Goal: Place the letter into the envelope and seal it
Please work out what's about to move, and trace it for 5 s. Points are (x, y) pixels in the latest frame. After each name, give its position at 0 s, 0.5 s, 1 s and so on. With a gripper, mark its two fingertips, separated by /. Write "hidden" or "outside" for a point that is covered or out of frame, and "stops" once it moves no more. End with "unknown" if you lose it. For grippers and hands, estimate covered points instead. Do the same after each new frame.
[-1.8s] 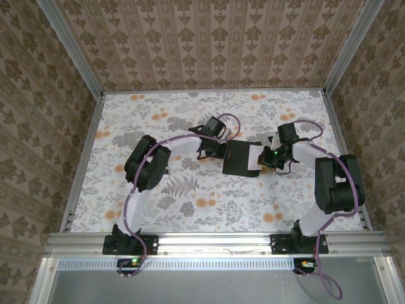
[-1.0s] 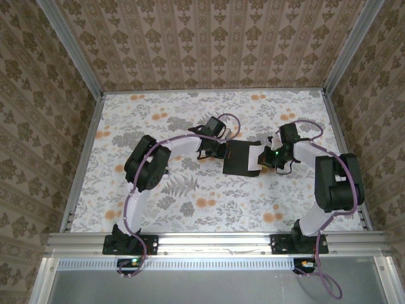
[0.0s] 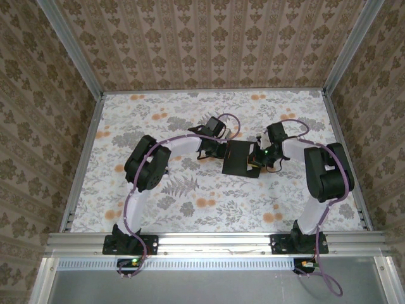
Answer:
robot's right gripper: (248, 163)/(248, 163) (247, 161)/(250, 163) (251, 161)/(251, 162) (251, 163)/(251, 163) (249, 161)/(249, 161) (249, 161)/(251, 163) (251, 157)/(252, 158) (251, 158)/(252, 159) (253, 146)/(255, 147) (251, 147)/(253, 149) (248, 149)/(250, 150)

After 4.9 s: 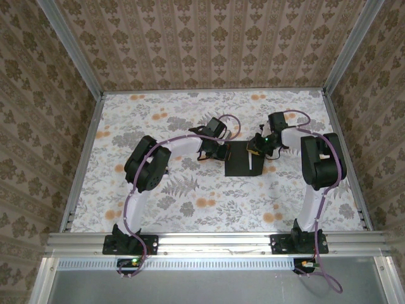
white folded letter: (240, 158) (240, 158) (239, 158) (239, 158) (237, 159) (232, 158) stops
robot's left gripper: (226, 158)/(227, 158) (226, 159)/(226, 159) (226, 159)/(226, 159) (226, 159)/(227, 159) (224, 159)/(226, 159) (214, 141)/(228, 144) (166, 135)/(188, 133) (135, 165)/(157, 157) (136, 168)/(158, 161) (140, 168)/(161, 162) (143, 170)/(165, 165)
robot's right gripper: (248, 149)/(250, 150) (251, 148)/(253, 150) (250, 149)/(251, 149) (248, 148)/(249, 148) (252, 144)/(253, 145) (255, 134)/(258, 136) (251, 136)/(265, 142) (242, 136)/(260, 142) (239, 141)/(257, 148) stops

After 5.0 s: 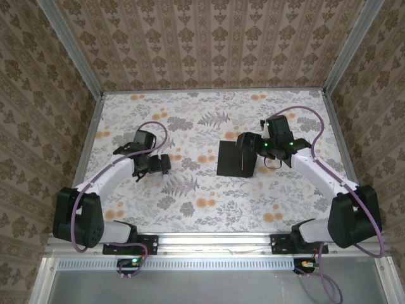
robot's left gripper: (143, 170)/(165, 165) (145, 171)/(165, 168) (150, 169)/(166, 166) (155, 167)/(168, 166) (158, 168)/(169, 167) (159, 166)/(169, 165) (159, 168)/(169, 167) (160, 169)/(169, 168) stops
robot's right gripper: (239, 142)/(258, 148) (240, 144)/(259, 150) (240, 144)/(259, 150) (242, 146)/(261, 151) (242, 146)/(261, 152) (244, 145)/(263, 151) (245, 148)/(264, 154) stops

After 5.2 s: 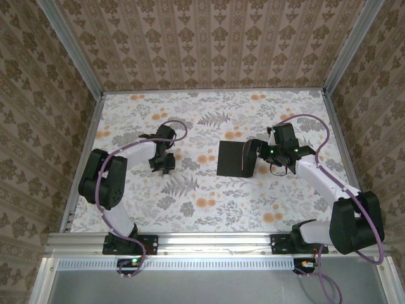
glue stick: (166, 168) (166, 167) (188, 153) (201, 155) (203, 153) (204, 154) (204, 154) (204, 154) (204, 154) (205, 153) (204, 157)
blue glue cap: hidden hidden (190, 144) (206, 146) (208, 144) (209, 144) (209, 144) (209, 144) (209, 144) (211, 142) (230, 133)
robot's left gripper: (162, 168)/(169, 168) (164, 167)/(169, 167) (187, 152)/(190, 153) (203, 152)/(205, 154) (206, 151)/(208, 153) (206, 152)/(208, 154) (207, 152)/(209, 154) (207, 152)/(209, 154) (207, 152)/(209, 154) (208, 151)/(209, 153) (206, 155)/(208, 157)
robot's right gripper: (247, 149)/(266, 155) (248, 147)/(267, 154) (242, 143)/(258, 148) (224, 135)/(236, 138) (211, 143)/(222, 145) (209, 143)/(216, 144) (207, 142)/(212, 142) (207, 142)/(210, 143) (207, 142)/(209, 143) (210, 139)/(212, 140) (227, 127)/(230, 128)

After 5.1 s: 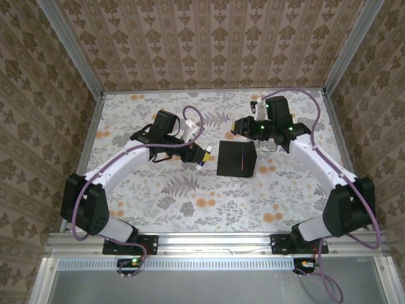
glue stick: (204, 158) (202, 159) (200, 161) (197, 162) (197, 163) (197, 160) (195, 150) (188, 142) (181, 135) (181, 131) (184, 128)
blue glue cap: (235, 130) (250, 150) (263, 166) hidden hidden hidden (263, 171) stops
robot's left gripper: (206, 155)/(208, 157) (206, 155)/(208, 157) (202, 159)/(204, 160) (199, 159)/(201, 161) (199, 160)/(201, 161) (200, 159)/(201, 161) (198, 144)/(200, 145) (188, 134)/(191, 134) (179, 131)/(183, 131) (174, 128)/(179, 127) (181, 124)/(185, 124)
robot's right gripper: (233, 127)/(236, 128) (264, 152)/(268, 154) (265, 160)/(269, 162) (262, 164)/(266, 165) (261, 166)/(268, 168) (262, 162)/(272, 164) (257, 146)/(276, 151) (240, 133)/(261, 138) (221, 128)/(237, 132) (215, 134)/(227, 137) (205, 139)/(214, 141)

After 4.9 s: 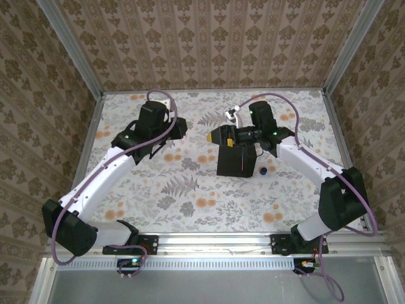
glue stick: (183, 129) (190, 125) (193, 123) (194, 123) (194, 123) (195, 114) (199, 105) (197, 107) (193, 115) (191, 119) (190, 119)
robot's left gripper: (180, 125)/(184, 124) (189, 122)/(192, 121) (193, 121)/(196, 120) (194, 121)/(197, 119) (194, 120)/(197, 119) (195, 112)/(197, 111) (201, 101)/(202, 101) (202, 104)/(202, 104) (186, 110)/(188, 108) (188, 116)/(190, 114) (189, 117)/(191, 115)
robot's right gripper: (208, 139)/(217, 141) (197, 136)/(206, 137) (195, 134)/(201, 135) (194, 133)/(198, 133) (194, 132)/(196, 133) (194, 125)/(196, 125) (197, 117)/(197, 117) (202, 117)/(203, 118) (204, 127)/(216, 126) (193, 131)/(205, 129) (192, 131)/(200, 129)

